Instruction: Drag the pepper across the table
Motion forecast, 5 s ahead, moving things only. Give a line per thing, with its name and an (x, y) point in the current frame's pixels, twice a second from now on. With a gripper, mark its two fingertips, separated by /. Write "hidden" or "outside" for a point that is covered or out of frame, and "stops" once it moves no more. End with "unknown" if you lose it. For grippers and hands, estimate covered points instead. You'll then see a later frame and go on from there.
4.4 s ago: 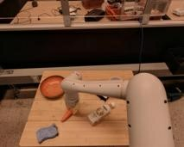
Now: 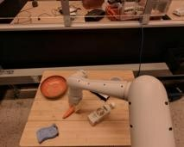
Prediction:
orange pepper: (70, 112) (70, 112) (70, 112) (71, 112) (71, 112) (71, 112) (71, 112) (72, 111) (73, 111) stops
robot's right gripper: (75, 109)/(74, 108) (75, 109)/(75, 108) (75, 109)/(75, 108) (75, 109)/(75, 108) (76, 109)/(74, 108) (79, 112)/(72, 105) (77, 109)/(75, 108) (77, 109)/(77, 108) (77, 109)/(77, 108) (77, 109)/(77, 108) (79, 110)/(76, 107)

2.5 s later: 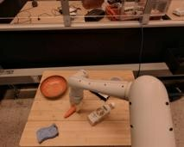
robot's right gripper: (79, 112)/(72, 105) (77, 109)/(75, 108) (77, 109)/(77, 108) (77, 109)/(77, 108) (77, 109)/(77, 108) (79, 110)/(76, 107) (79, 109)/(78, 108) (79, 109)/(78, 108) (79, 109)/(78, 108) (79, 109)/(78, 108) (74, 110)/(74, 110)

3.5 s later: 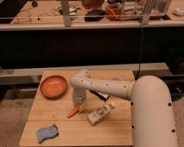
orange pepper: (74, 112) (74, 112) (73, 112) (73, 112) (72, 112) (72, 113) (71, 113) (71, 113) (70, 113) stops
robot's right gripper: (79, 109)/(78, 108) (79, 109)/(78, 108) (79, 109)/(78, 108) (74, 110)/(74, 110) (75, 111)/(74, 110) (73, 111)/(72, 111) (73, 111)/(72, 110) (73, 111)/(72, 110) (73, 111)/(72, 110) stops

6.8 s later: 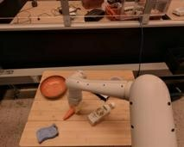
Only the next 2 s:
orange pepper: (70, 113) (68, 112) (67, 112) (65, 111) (61, 112)
robot's right gripper: (74, 110)/(73, 109) (74, 107)/(73, 107) (71, 107)/(71, 106) (69, 107)/(68, 107) (65, 107)/(64, 106)

